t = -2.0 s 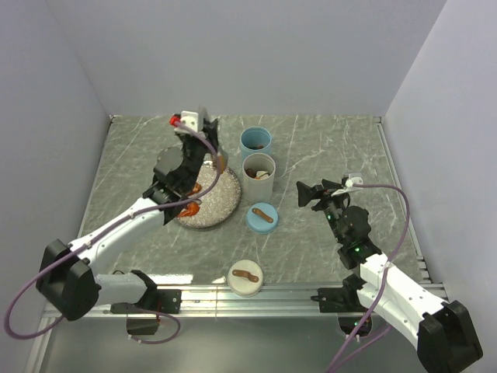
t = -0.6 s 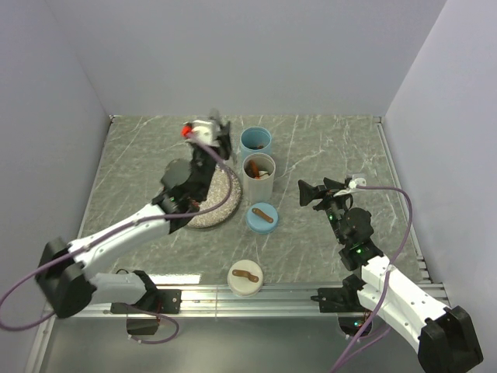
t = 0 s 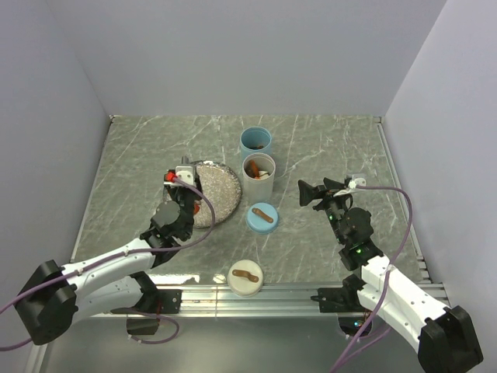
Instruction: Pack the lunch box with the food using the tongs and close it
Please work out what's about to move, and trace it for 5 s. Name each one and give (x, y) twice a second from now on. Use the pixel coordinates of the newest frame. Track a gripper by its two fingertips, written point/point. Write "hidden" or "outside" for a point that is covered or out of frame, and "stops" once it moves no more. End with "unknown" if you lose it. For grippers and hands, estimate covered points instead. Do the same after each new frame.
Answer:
metal tongs: (189, 181) (179, 180) (185, 180) (190, 183) (191, 183) (191, 182) (191, 181) (198, 187) (195, 185) (194, 184) (199, 187)
orange chicken drumstick: (190, 210) (190, 210) (190, 210) (195, 212) (198, 213) (199, 213) (200, 213) (200, 212) (206, 213) stops
robot's left gripper: (182, 166)/(195, 167) (173, 167)/(185, 166) (182, 169)/(193, 169) (190, 173)/(201, 173) (191, 176)/(202, 176) (188, 175)/(199, 176) (186, 170)/(198, 170) (192, 174)/(203, 175) (197, 174)/(200, 175) (192, 169)/(201, 170) (200, 176)/(210, 179)

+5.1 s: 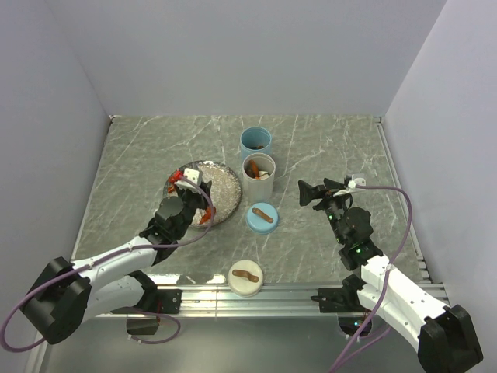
metal tongs: (200, 187) (205, 187) (209, 184) (214, 169) (234, 115) (255, 101) (255, 103) (206, 132) (188, 168) (180, 171) (177, 169)
orange chicken drumstick: (207, 214) (207, 214) (207, 213) (210, 200) (232, 148) (250, 133) (253, 145) stops
robot's left gripper: (201, 178)/(211, 181) (206, 178)/(216, 182) (211, 174)/(219, 178) (211, 167)/(218, 170) (238, 103)/(245, 106) (260, 92)/(267, 95) (261, 91)/(272, 97) (199, 118)/(212, 120) (178, 166)/(189, 166) (174, 168)/(184, 167) (178, 168)/(182, 168)
robot's right gripper: (301, 180)/(324, 178) (301, 180)/(324, 178) (301, 180)/(324, 178) (301, 180)/(324, 178) (301, 180)/(324, 178) (301, 180)/(325, 178) (300, 180)/(324, 179) (299, 172)/(323, 172) stops

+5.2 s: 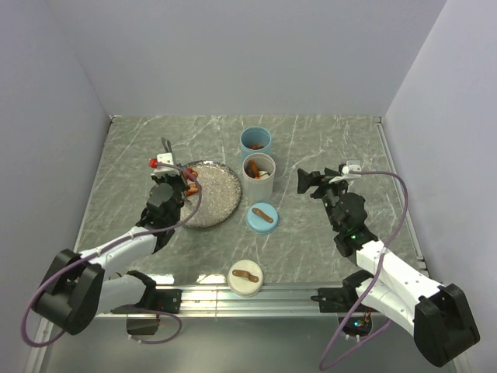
metal tongs: (175, 168) (174, 170) (173, 172) (174, 167) (177, 157) (181, 154) (187, 157) (192, 158) (191, 156) (194, 142) (219, 112)
small orange food chunk: (193, 175) (192, 175) (192, 175) (192, 175) (192, 175) hidden hidden hidden (199, 178) (204, 169) (229, 143)
robot's left gripper: (175, 164)/(179, 164) (168, 167)/(177, 165) (168, 169)/(177, 167) (167, 169)/(176, 167) (170, 165)/(175, 164) (193, 124)/(197, 124) (187, 151)/(196, 151) (182, 152)/(192, 151) (180, 152)/(190, 150) (186, 147)/(192, 147) (214, 92)/(221, 93)

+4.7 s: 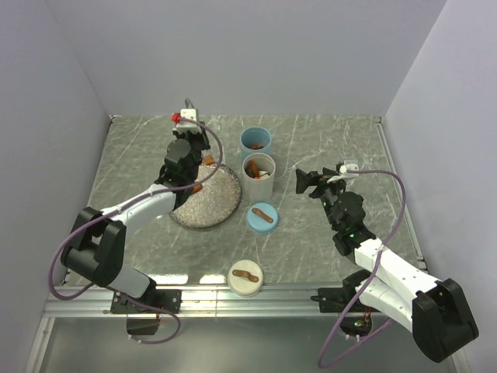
metal tongs: (197, 130) (238, 96) (251, 102) (226, 119) (193, 136) (193, 142) (193, 148) (194, 145) (212, 133) (246, 120) (252, 127)
small orange food chunk: (208, 160) (248, 128) (256, 146) stops
dark brown meat piece: hidden hidden hidden hidden hidden hidden (196, 178) (196, 177) (211, 167) (245, 154) (249, 162)
robot's left gripper: (197, 122)/(204, 122) (241, 86)/(247, 88) (253, 95)/(263, 98) (218, 106)/(230, 108) (173, 132)/(185, 131) (177, 138)/(188, 138) (188, 142)/(198, 143) (192, 143)/(197, 143) (216, 126)/(221, 127) (252, 116)/(256, 119) (259, 124)/(265, 128)

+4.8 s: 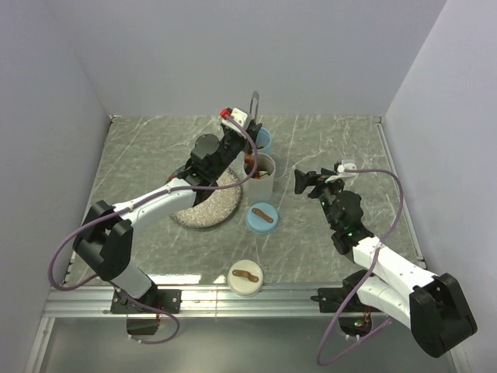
metal tongs: (252, 126) (253, 129) (219, 137) (197, 154) (181, 165) (181, 161) (180, 161) (179, 168) (178, 172) (182, 164) (184, 157)
dark brown meat piece: (248, 159) (250, 166) (250, 171) stops
robot's left gripper: (257, 121)/(261, 124) (258, 123)/(267, 129) (213, 126)/(224, 128) (177, 155)/(188, 152) (170, 162)/(180, 157) (167, 161)/(177, 156) (173, 158)/(183, 152) (176, 169)/(186, 164) (176, 173)/(187, 168) (180, 168)/(185, 167) (182, 157)/(187, 155)

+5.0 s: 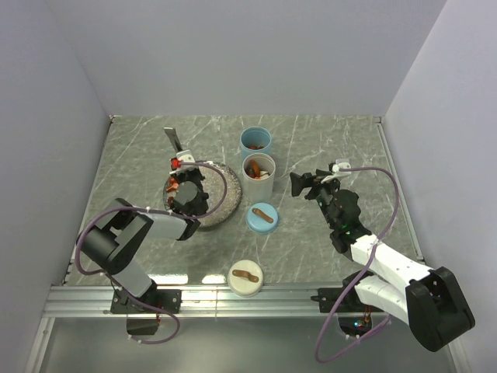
metal tongs: (184, 157) (185, 162) (186, 166) (197, 171) (211, 179) (212, 180) (213, 180) (216, 176) (223, 170) (230, 170) (237, 167)
robot's left gripper: (182, 157)/(187, 155) (180, 163)/(186, 161) (188, 166)/(195, 165) (210, 171)/(217, 173) (220, 177)/(226, 181) (221, 178)/(227, 182) (221, 178)/(227, 182) (215, 173)/(226, 177) (217, 182)/(228, 186) (224, 164)/(235, 168) (231, 159)/(235, 160)
robot's right gripper: (292, 172)/(316, 169) (292, 172)/(316, 169) (291, 172)/(314, 168) (260, 150)/(282, 138) (210, 178)/(228, 158) (201, 170)/(220, 153) (206, 155)/(208, 153) (209, 153)/(212, 151) (222, 139)/(226, 137) (230, 146)/(235, 144) (240, 141)/(244, 140)

